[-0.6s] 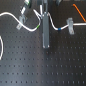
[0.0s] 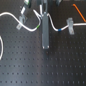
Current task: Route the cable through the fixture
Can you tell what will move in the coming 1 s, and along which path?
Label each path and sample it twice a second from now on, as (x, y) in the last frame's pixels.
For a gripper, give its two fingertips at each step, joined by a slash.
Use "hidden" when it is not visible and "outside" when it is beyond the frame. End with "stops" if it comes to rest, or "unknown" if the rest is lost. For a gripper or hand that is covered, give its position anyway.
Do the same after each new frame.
white cable: (40, 22) (39, 22) (38, 22)
robot gripper: (44, 18)/(45, 20) (41, 20)/(42, 22) (38, 21)/(38, 24)

